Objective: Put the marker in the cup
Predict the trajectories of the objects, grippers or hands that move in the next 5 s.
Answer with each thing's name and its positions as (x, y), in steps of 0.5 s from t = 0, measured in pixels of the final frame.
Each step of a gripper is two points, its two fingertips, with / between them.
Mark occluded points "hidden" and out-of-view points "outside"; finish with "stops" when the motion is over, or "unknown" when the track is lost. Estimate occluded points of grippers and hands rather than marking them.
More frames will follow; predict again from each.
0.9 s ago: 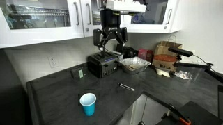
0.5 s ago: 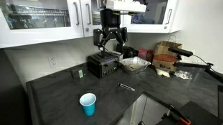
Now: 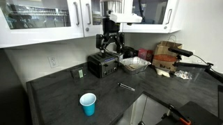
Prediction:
black and white marker: (126, 87) (126, 87) (126, 87) (126, 87) (126, 87) (126, 87) (125, 86) (123, 85) (121, 83) (116, 81) (114, 81)
gripper: (117, 53)/(104, 57) (123, 64)/(114, 68) (123, 67)/(114, 72) (122, 70)/(115, 75) (123, 74)/(117, 78) (124, 79)/(118, 83) (126, 83)/(122, 86) (125, 84)/(124, 85) (117, 82)/(117, 83) (112, 79)/(112, 81) (110, 81)/(111, 81)

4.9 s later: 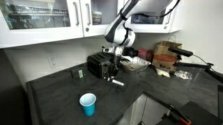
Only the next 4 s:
black and white marker: (114, 81) (115, 81) (113, 84) (101, 83) (89, 82) (90, 88) (89, 94) (87, 99) (85, 101)
gripper: (109, 80)/(111, 81) (111, 81)/(113, 81) (108, 83)/(110, 83) (96, 77)/(97, 77) (86, 78)/(88, 79) (88, 84)/(90, 85) (87, 91)/(89, 92) (85, 94)/(87, 95) (81, 88)/(89, 92)

